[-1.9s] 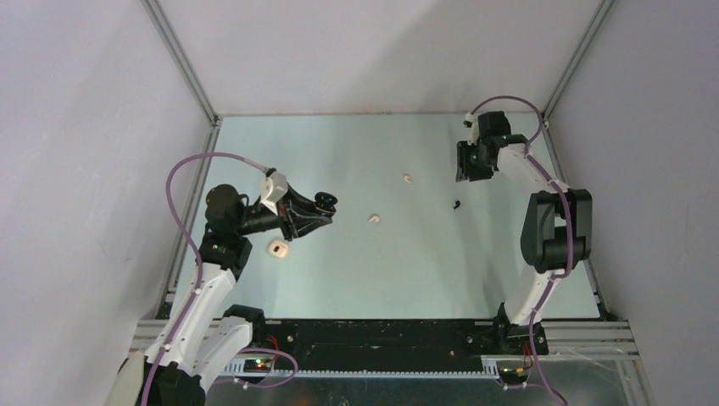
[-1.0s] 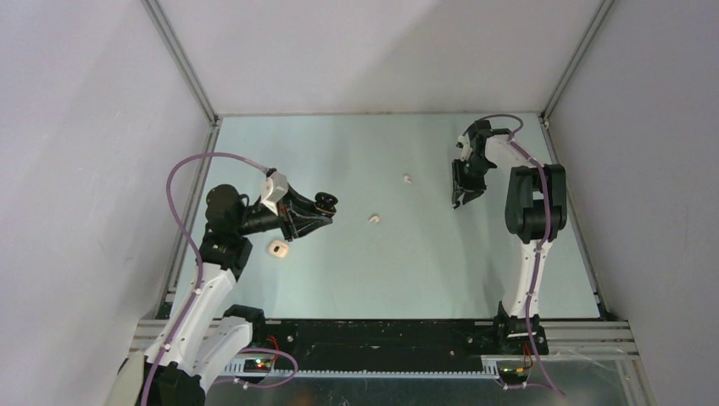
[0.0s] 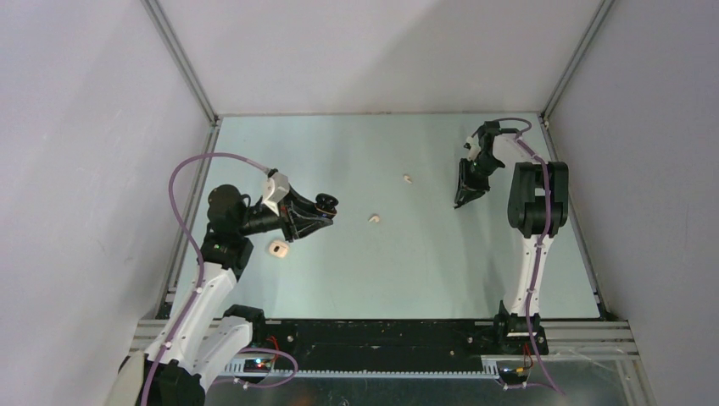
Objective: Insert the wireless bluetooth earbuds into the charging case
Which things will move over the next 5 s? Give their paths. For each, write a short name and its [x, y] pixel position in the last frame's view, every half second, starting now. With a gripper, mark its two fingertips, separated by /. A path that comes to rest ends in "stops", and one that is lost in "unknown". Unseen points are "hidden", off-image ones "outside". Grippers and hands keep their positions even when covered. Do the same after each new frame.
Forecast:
black earbud: [456, 205] [455, 206] [448, 178] [408, 156] [362, 180] hidden hidden hidden hidden hidden hidden
robot's right gripper: [457, 201]/[462, 203] [457, 203]/[461, 204] [450, 177]/[454, 177] [410, 151]/[414, 148] [362, 175]/[366, 170] [341, 197]/[344, 192] [336, 198]/[339, 194] [330, 197]/[333, 192] [331, 197]/[334, 192] [329, 202]/[333, 198] [330, 204]/[333, 199]

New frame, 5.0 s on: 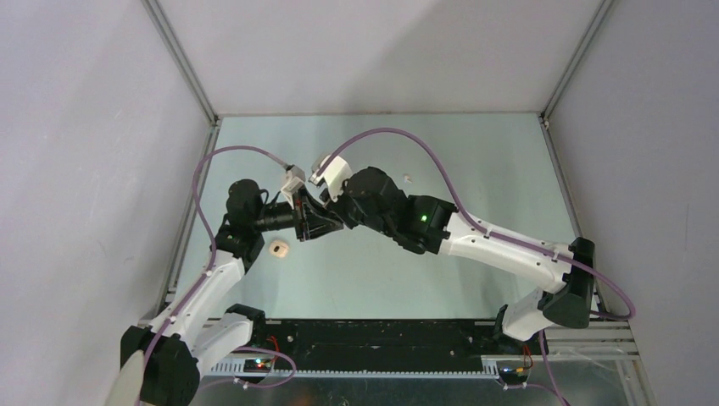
robot's right gripper: [329, 204]/[333, 199] [328, 206]/[332, 201] [324, 217]/[330, 207] [323, 220]/[330, 203] [334, 190]/[344, 173] [319, 205]/[333, 183] [322, 207]/[335, 185] [321, 212]/[334, 189] [325, 216]/[337, 191] stops

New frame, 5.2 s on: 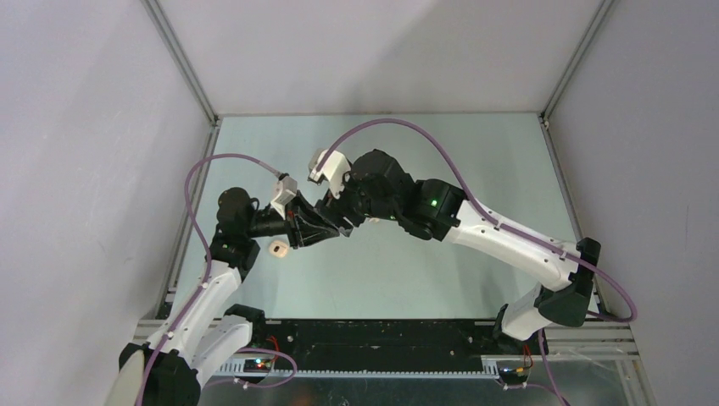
black charging case: hidden hidden hidden hidden hidden hidden [333, 227] [331, 231] [331, 230] [331, 206] [332, 189]
robot's left gripper: [338, 224]/[339, 231] [338, 224]/[339, 231] [338, 225]/[339, 231] [338, 224]/[339, 231] [338, 223]/[338, 229] [338, 224]/[338, 231] [336, 228]/[336, 236] [336, 239]/[336, 246] [336, 239]/[336, 247] [334, 214]/[336, 220] [336, 188]/[340, 191]
robot's right gripper: [324, 218]/[338, 192] [325, 215]/[339, 190] [328, 216]/[341, 189] [330, 215]/[343, 188] [333, 213]/[346, 187] [337, 214]/[349, 186] [352, 182]/[370, 158] [334, 223]/[344, 196] [346, 208]/[357, 181] [404, 170]/[431, 146] [429, 173]/[458, 156]

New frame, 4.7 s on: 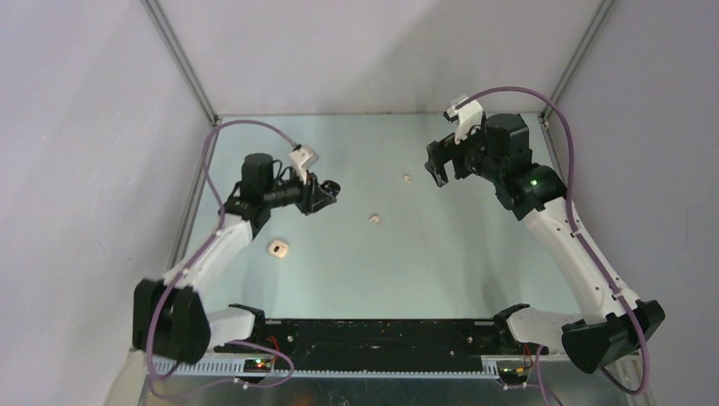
robot's left gripper: [332, 195]/[336, 199] [337, 198]/[342, 199] [336, 198]/[342, 198] [323, 196]/[345, 197] [255, 179]/[282, 182] [210, 208]/[246, 210] [205, 210]/[241, 208] [206, 211]/[242, 209] [206, 210]/[241, 209] [242, 196]/[275, 204] [325, 160]/[348, 183]
robot's right gripper: [426, 165]/[456, 145] [431, 172]/[460, 155] [435, 173]/[464, 157] [433, 174]/[462, 157] [364, 215]/[377, 184] [278, 225]/[289, 199] [276, 255]/[290, 234] [275, 258]/[285, 241] [277, 256]/[282, 244] [350, 178]/[358, 166] [427, 200]/[438, 192]

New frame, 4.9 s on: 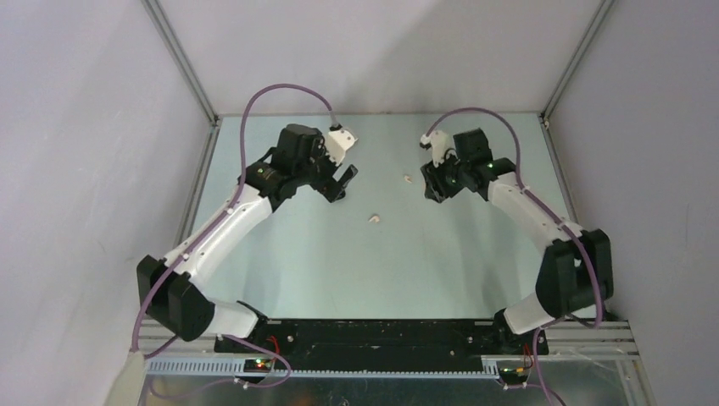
cream charging case: hidden [430, 211] [424, 215] [420, 218] [420, 218] [420, 218] [420, 218] [420, 218] [417, 221] [414, 225] [410, 229]
robot's left gripper: [321, 161]/[345, 184] [333, 176]/[353, 200] [335, 181]/[353, 206] [321, 170]/[341, 198] [325, 177]/[344, 204] [333, 184]/[351, 212] [338, 187]/[355, 215] [340, 188]/[356, 217] [340, 188]/[357, 217] [341, 191]/[357, 219] [354, 209]/[369, 234]
robot's right gripper: [427, 193]/[438, 185] [420, 218]/[430, 213] [409, 220]/[429, 206] [439, 171]/[468, 155] [424, 199]/[441, 189] [426, 211]/[436, 208] [424, 216]/[435, 214] [419, 215]/[431, 213] [415, 216]/[425, 214] [414, 220]/[419, 219] [413, 223]/[416, 222]

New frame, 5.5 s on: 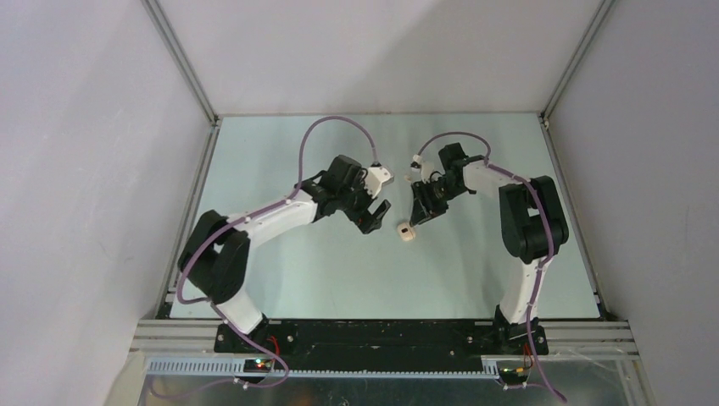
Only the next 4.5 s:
cream charging case: [407, 231] [407, 231] [407, 231] [407, 231] [407, 231] [407, 232] [406, 232] [413, 216] [401, 206] [392, 213]
robot's left gripper: [363, 204]/[381, 226] [374, 204]/[393, 227] [379, 209]/[398, 230] [383, 215]/[399, 235] [384, 219]/[399, 237] [385, 220]/[399, 238] [385, 221]/[399, 240] [385, 211]/[402, 234] [388, 205]/[389, 233] [399, 224]/[390, 252]
robot's right gripper: [411, 224]/[418, 222] [412, 223]/[420, 222] [406, 227]/[415, 227] [403, 227]/[413, 229] [404, 227]/[412, 229] [405, 226]/[411, 229] [403, 231]/[408, 232] [412, 216]/[416, 215] [410, 202]/[412, 196] [397, 218]/[398, 211]

